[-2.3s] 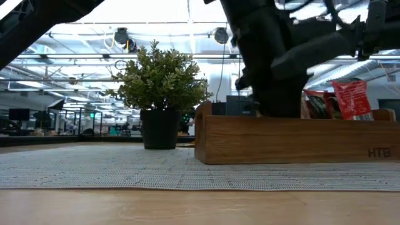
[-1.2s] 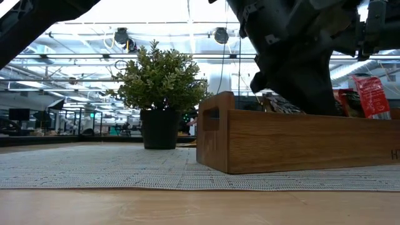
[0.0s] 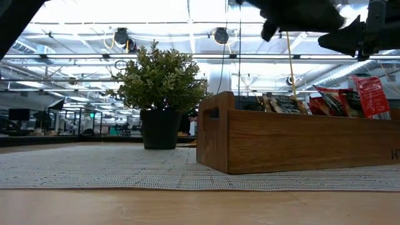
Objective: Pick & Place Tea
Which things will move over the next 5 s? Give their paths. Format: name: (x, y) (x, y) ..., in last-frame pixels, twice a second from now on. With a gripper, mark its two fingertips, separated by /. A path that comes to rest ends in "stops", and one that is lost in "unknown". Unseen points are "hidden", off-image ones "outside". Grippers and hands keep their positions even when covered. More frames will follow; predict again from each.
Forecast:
small potted plant: (161, 95) (161, 95) (138, 96) (153, 96) (162, 95) stops
robot's left gripper: (337, 23)/(341, 20) (236, 40)/(237, 38) (191, 35)/(191, 33) (195, 12)/(195, 9) (179, 3)/(180, 2) (141, 10)/(142, 9) (146, 27)/(147, 26) (150, 40)/(151, 39) stops
robot's right gripper: (317, 49)/(317, 50) (317, 48)/(317, 50) (313, 36)/(314, 39) (305, 40)/(306, 42) (305, 47)/(306, 48) (269, 50)/(270, 50) (247, 118)/(251, 117) (227, 132)/(238, 132) (233, 138)/(244, 135) (241, 144)/(252, 144) (248, 144)/(250, 144)

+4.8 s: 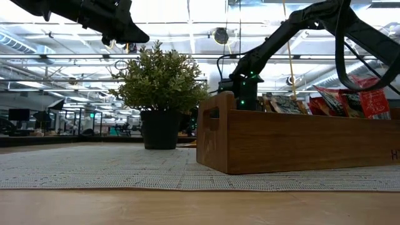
beige tea packet: hidden hidden hidden hidden hidden hidden (231, 58) (223, 46) (217, 36) (216, 34) (216, 26)
robot's left gripper: (150, 40)/(151, 39) (150, 40)/(151, 39) (150, 40)/(151, 39) (150, 40)/(151, 39) (150, 40)/(151, 39) (150, 39)/(151, 39) (169, 29)/(170, 27) (211, 22)/(218, 15) (214, 29)/(222, 23) (223, 19)/(223, 19) outside
robot's right gripper: (244, 144)/(252, 144) (254, 143)/(254, 143) (253, 124)/(253, 124) (271, 150)/(274, 148) (280, 154)/(279, 153) (260, 126)/(260, 126) (227, 62)/(227, 62) (216, 39)/(216, 39) (216, 34)/(216, 34) (216, 36)/(216, 36) (217, 37)/(217, 37)

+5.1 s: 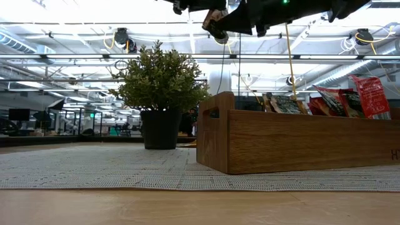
beige tea packet: (216, 24) (216, 15) hidden hidden (324, 25) (317, 60) (314, 89) (314, 104) (308, 119) stops
robot's left gripper: outside outside outside outside outside (322, 17)/(322, 17) (321, 51)/(321, 50) (319, 62)/(325, 60) (313, 14)/(323, 6) outside outside
robot's right gripper: (217, 38)/(217, 38) (218, 41)/(218, 41) (223, 39)/(223, 39) (251, 22)/(251, 22) (255, 27)/(255, 27) (257, 20)/(257, 20) (258, 19)/(258, 19) (258, 19)/(258, 19) (258, 19)/(258, 19) (261, 28)/(261, 28) (266, 39)/(266, 39)

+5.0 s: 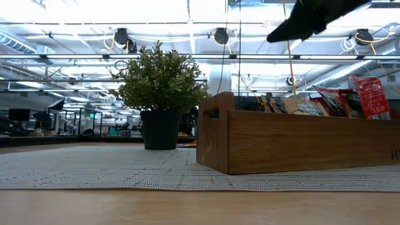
robot's left gripper: outside (165, 5)/(166, 1) (137, 23)/(137, 19) (134, 23)/(132, 18) (132, 25)/(131, 21) stops
robot's right gripper: (266, 39)/(266, 39) (267, 48)/(267, 48) (273, 51)/(273, 51) (274, 53)/(274, 53) (274, 54)/(274, 54) (274, 55)/(274, 55) (252, 65)/(252, 65) (222, 111)/(222, 111) (222, 138)/(225, 138) (229, 144)/(231, 144) (234, 142)/(234, 142)

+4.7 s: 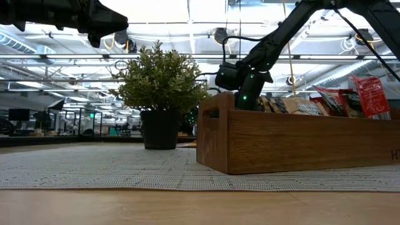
beige tea packet: hidden hidden hidden (302, 21) (305, 71) (324, 99) (327, 105) (323, 106) (318, 108) stops
robot's right gripper: (234, 146)/(235, 146) (234, 125)/(234, 125) (254, 49)/(254, 49) (298, 25)/(297, 23) (304, 54)/(303, 52) (318, 79)/(317, 77) (319, 86)/(318, 84) (321, 91)/(311, 78) (302, 51)/(295, 34) (327, 89)/(315, 91) (345, 95)/(323, 101)

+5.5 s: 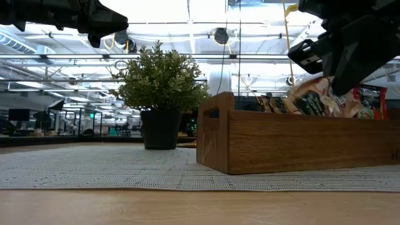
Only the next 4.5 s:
beige tea packet: (308, 119) (306, 120) (305, 120) (301, 121) (297, 122) stops
beige tea packet: (321, 103) (326, 104) (331, 106) (320, 108) (317, 114) (319, 117) stops
robot's right gripper: (331, 95)/(329, 96) (322, 62)/(321, 62) (340, 82)/(339, 82) (317, 95)/(315, 94) (302, 94)/(292, 93) (321, 50)/(313, 51) outside outside outside outside

